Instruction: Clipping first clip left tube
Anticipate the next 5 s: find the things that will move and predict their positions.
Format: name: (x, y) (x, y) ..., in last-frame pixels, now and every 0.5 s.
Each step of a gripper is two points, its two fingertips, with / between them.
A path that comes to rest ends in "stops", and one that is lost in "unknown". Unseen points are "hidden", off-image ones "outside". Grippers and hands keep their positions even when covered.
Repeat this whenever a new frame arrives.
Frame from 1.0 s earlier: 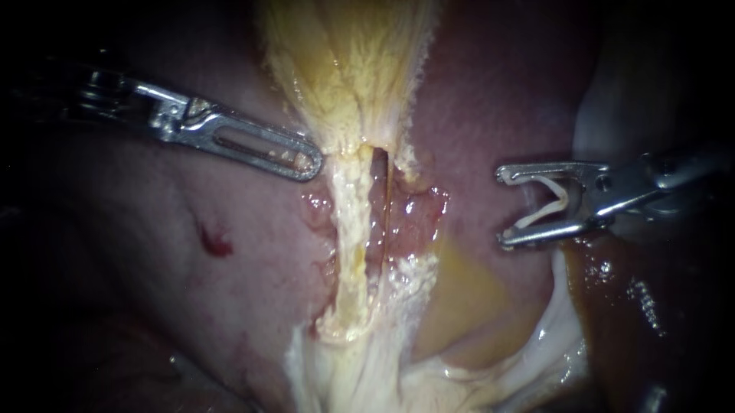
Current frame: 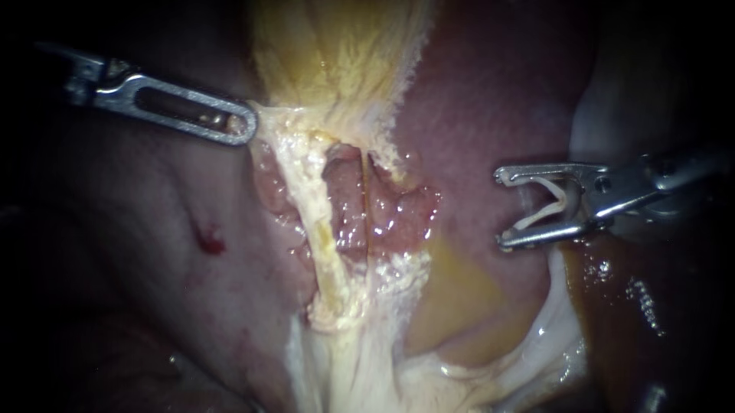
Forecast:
white surgical clip: (540, 202) (514, 216) (458, 246) (426, 256) (402, 261) (380, 264) (377, 263) (359, 270) (333, 281) (321, 291) (322, 294)
left gripper: (255, 125)/(253, 131) (260, 129)/(257, 135) (263, 131)/(260, 136) (265, 131)/(262, 137) (266, 132)/(264, 137) (268, 133)/(265, 139) (268, 133)/(265, 139) (269, 133)/(266, 139) (272, 131)/(270, 137) stops
right gripper: (497, 174)/(500, 243) (469, 187)/(471, 258) (416, 216)/(415, 288) (387, 228)/(384, 298) (366, 235)/(361, 301) (347, 242)/(342, 304) (343, 240)/(339, 299) (327, 244)/(319, 307) (297, 257)/(295, 320) (276, 268)/(281, 329) (276, 271)/(281, 333)

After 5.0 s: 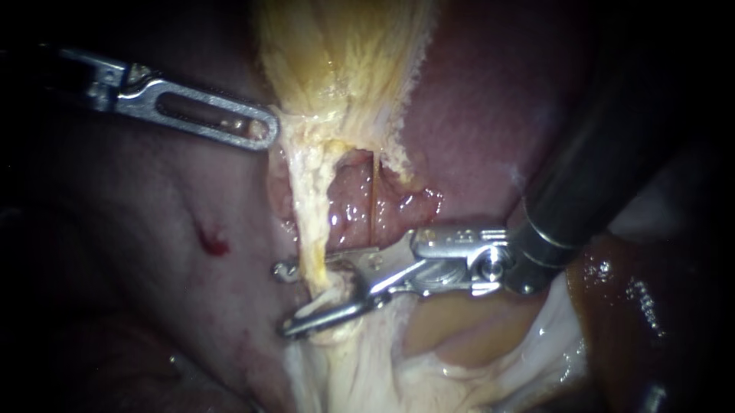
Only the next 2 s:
white surgical clip: (322, 294) (318, 317) (320, 317) (316, 307) (312, 298)
right gripper: (276, 271)/(281, 333) (272, 291)/(278, 357) (273, 294)/(284, 360) (270, 292)/(276, 336) (267, 291)/(268, 311)

